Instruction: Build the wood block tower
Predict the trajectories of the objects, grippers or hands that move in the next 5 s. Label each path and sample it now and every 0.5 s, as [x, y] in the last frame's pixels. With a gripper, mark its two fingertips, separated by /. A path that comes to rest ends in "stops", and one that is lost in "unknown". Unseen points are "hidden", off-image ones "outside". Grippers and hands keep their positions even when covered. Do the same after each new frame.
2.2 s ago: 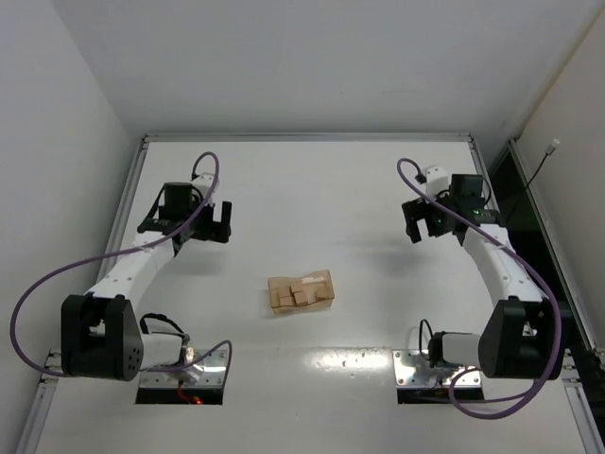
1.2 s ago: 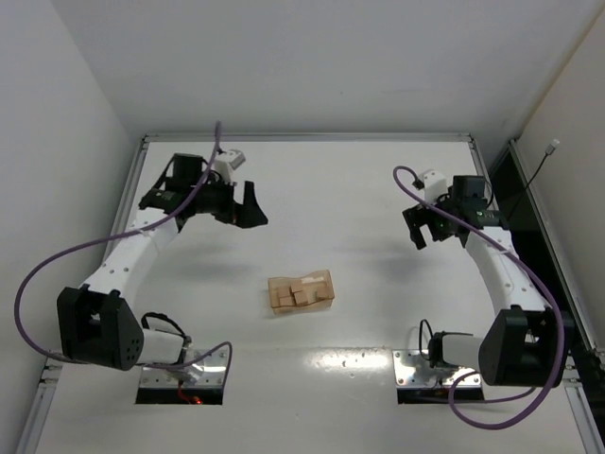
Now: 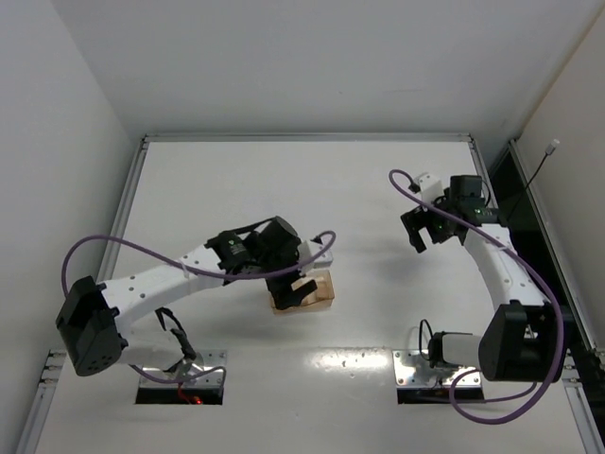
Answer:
clear amber plastic bin: [301, 292] [301, 292] [301, 292] [305, 281] [315, 254] [311, 257] [301, 250] [298, 250] [306, 259] [308, 257] [315, 246]
small wooden cube: hidden hidden hidden hidden [294, 262] [295, 272] [286, 266] [284, 264] [292, 274] [299, 271] [308, 262]
small wooden cube: hidden hidden hidden hidden [299, 270] [298, 276] [289, 270] [287, 268] [296, 278] [303, 276] [312, 265]
small wooden cube: hidden hidden hidden hidden [312, 264] [309, 267] [299, 260] [297, 259] [305, 266] [309, 263] [316, 252]
small wooden cube: [297, 288] hidden hidden hidden [307, 256] [306, 262] [296, 257] [295, 255] [303, 261] [306, 259] [313, 248]
small wooden cube: [321, 292] hidden hidden hidden [337, 249] [321, 257] [310, 252] [309, 249] [317, 254] [317, 250] [322, 237]
robot's left gripper: [293, 278]/[300, 304] [311, 287]/[315, 315] [316, 291]/[319, 312] [316, 306]/[317, 309] [334, 253]/[334, 253] [322, 252]/[322, 252] [311, 239]/[311, 239] [308, 245]/[308, 245] [317, 243]/[317, 243] [312, 234]/[312, 234] [322, 223]/[322, 223]
robot's right gripper: [410, 241]/[437, 225] [410, 248]/[436, 231] [410, 250]/[435, 233] [409, 253]/[434, 237] [407, 255]/[433, 240] [405, 259]/[430, 246] [403, 259]/[427, 248] [404, 257]/[428, 248] stops

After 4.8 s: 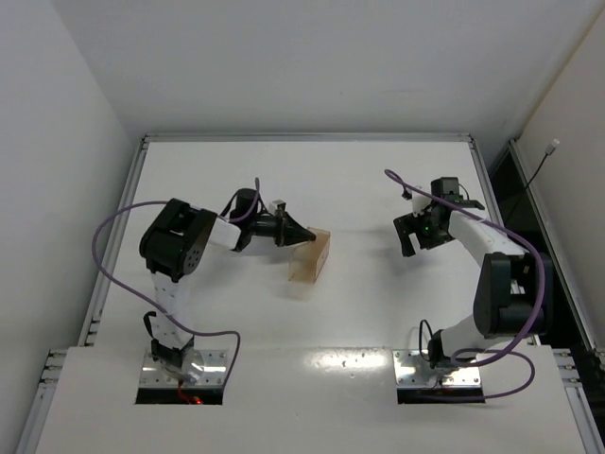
clear amber plastic bin: [309, 255] [323, 232] [329, 232] [338, 216] [286, 170] [256, 195] [267, 209] [282, 206] [303, 238] [301, 253] [242, 173]
small wooden cube: [303, 269] [315, 251] [307, 247] [277, 231] [275, 230] [275, 230] [275, 230] [276, 231] [280, 261] [275, 276] [273, 278]
small wooden cube: [307, 272] [319, 255] [316, 257] [295, 255] [294, 255] [294, 255] [294, 255] [294, 255] [297, 264] [301, 273] [302, 275]
small wooden cube: [311, 261] [324, 240] [323, 246] [314, 244] [314, 244] [314, 244] [314, 244] [314, 244] [319, 257] [317, 270] [317, 272]
small wooden cube: [307, 256] [321, 236] [320, 238] [316, 231] [316, 231] [316, 231] [316, 231] [316, 231] [335, 255] [345, 269] [346, 270]
small wooden cube: [317, 246] [330, 223] [323, 226] [305, 217] [304, 217] [304, 217] [304, 217] [304, 217] [326, 247] [335, 262] [336, 264]
robot's left gripper: [315, 239]/[315, 239] [328, 216]/[328, 216] [335, 223]/[335, 223] [342, 201]/[342, 201] [304, 152]/[304, 152] [265, 194]/[265, 194] [281, 207]/[281, 207] [302, 204]/[302, 204] [323, 243]/[323, 243] [320, 261]/[320, 261] [256, 156]/[256, 156]
robot's right gripper: [403, 254]/[428, 244] [404, 254]/[428, 245] [403, 257]/[427, 248] [401, 258]/[425, 249] [399, 248]/[422, 238] [399, 242]/[423, 230] [401, 243]/[425, 231] [401, 244]/[426, 233] [403, 243]/[427, 232] stops

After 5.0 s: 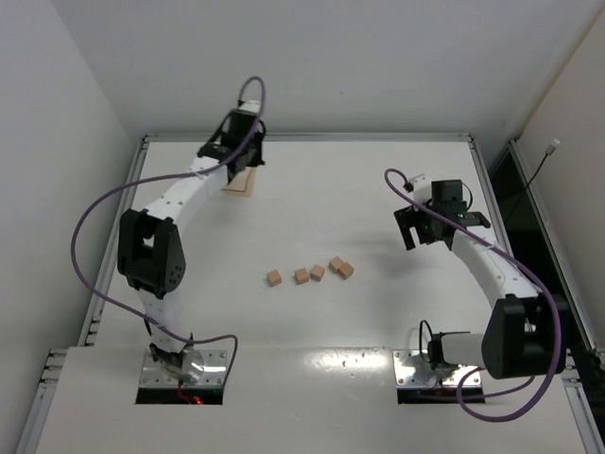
clear amber plastic bin: [242, 172] [199, 189] [179, 195] stops
small wooden cube: [346, 270] [346, 270] [346, 270] [346, 270] [346, 270] [346, 270] hidden hidden [321, 245] stops
robot's left gripper: [255, 156]/[255, 156] [190, 185]/[190, 185] [186, 195]/[206, 194] [191, 128]/[218, 129] [195, 157]/[221, 157] [194, 157]/[220, 158] [197, 163]/[223, 164] [199, 164]/[224, 165] stops
robot's right gripper: [404, 240]/[430, 230] [399, 235]/[423, 225] [392, 234]/[417, 223] [364, 252]/[378, 232] [342, 278]/[353, 260] [343, 274]/[347, 270] [345, 253]/[349, 248] [324, 243]/[325, 237] [323, 249]/[324, 244] stops

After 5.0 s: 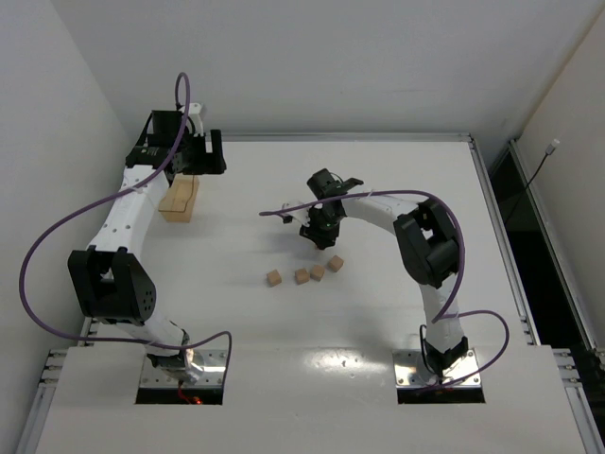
small wooden cube: [336, 264] [336, 264] [336, 264] [336, 264] [336, 264] [336, 264] [336, 264] hidden [329, 233] [323, 228] [320, 234]
robot's right gripper: [320, 247]/[321, 241] [321, 250]/[321, 240] [324, 247]/[326, 226] [334, 254]/[343, 237] [334, 269]/[342, 252] [329, 267]/[337, 255] [333, 268]/[338, 260] [339, 260]/[342, 254] [332, 230]/[332, 223] [324, 232]/[324, 227] [319, 236]/[319, 230]

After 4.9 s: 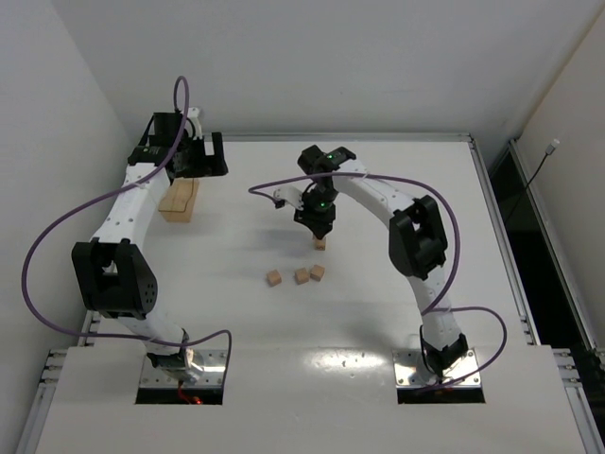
robot's left gripper: [197, 172]/[228, 170] [199, 172]/[229, 170] [199, 172]/[229, 170] [199, 172]/[229, 170] [199, 172]/[229, 170] [200, 172]/[230, 170] [211, 195]/[240, 196] [247, 255]/[267, 272] [265, 267]/[280, 286] [270, 270]/[280, 285] [275, 276]/[278, 281]
robot's right gripper: [319, 237]/[319, 231] [320, 235]/[320, 230] [320, 238]/[320, 233] [321, 242]/[321, 236] [320, 242]/[321, 236] [323, 248]/[325, 236] [339, 218]/[347, 199] [405, 223]/[421, 213] [412, 220]/[429, 213] stops

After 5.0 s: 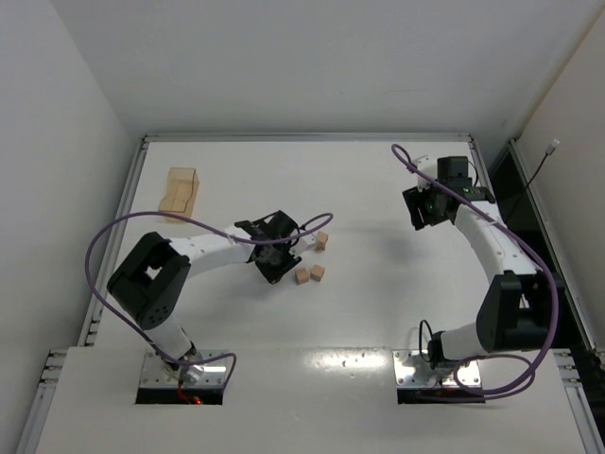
small wooden cube: hidden hidden [297, 221] [311, 227] [319, 231] stops
robot's left gripper: [275, 276]/[278, 280] [289, 233]/[294, 238] [295, 226]/[302, 228] [312, 227]/[318, 230] [320, 234]/[326, 236] [321, 234]/[327, 236] [321, 235]/[327, 237] [320, 234]/[326, 236] [312, 229]/[335, 240] [301, 224]/[327, 240] [240, 245]/[267, 263]
robot's right gripper: [413, 222]/[428, 216] [411, 223]/[426, 217] [411, 224]/[426, 218] [411, 224]/[426, 218] [411, 224]/[426, 218] [411, 225]/[425, 219] [411, 225]/[425, 219] [411, 225]/[424, 219] [411, 225]/[424, 219] [409, 224]/[423, 219] [372, 245]/[382, 232]

